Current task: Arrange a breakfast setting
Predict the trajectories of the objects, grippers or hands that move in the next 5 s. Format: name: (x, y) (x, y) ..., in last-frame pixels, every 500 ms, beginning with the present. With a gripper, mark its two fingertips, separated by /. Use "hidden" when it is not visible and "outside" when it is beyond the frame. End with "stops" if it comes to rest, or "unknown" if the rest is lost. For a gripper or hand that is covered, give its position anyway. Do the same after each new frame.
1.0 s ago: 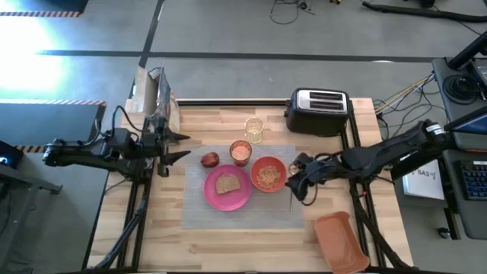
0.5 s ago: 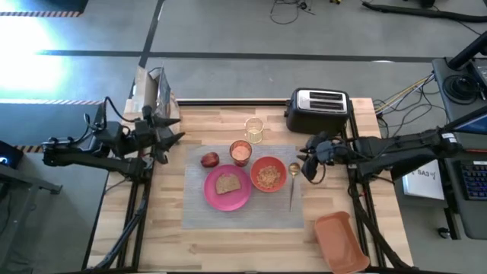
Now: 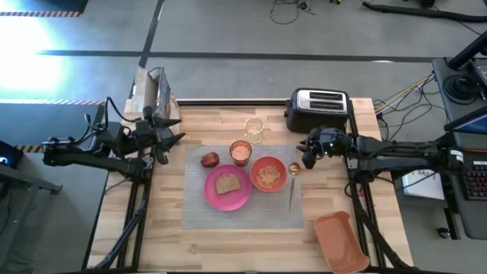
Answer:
robot's left gripper: (183, 121)/(186, 132) (183, 121)/(187, 132) (183, 121)/(187, 132) (186, 123)/(190, 134) (181, 130)/(184, 140) (187, 141)/(190, 151) stops
robot's right gripper: (296, 146)/(298, 143) (297, 147)/(299, 143) (297, 150)/(299, 146) (299, 146)/(301, 143) (300, 143)/(302, 140) (306, 135)/(307, 131) (315, 129)/(316, 125) stops

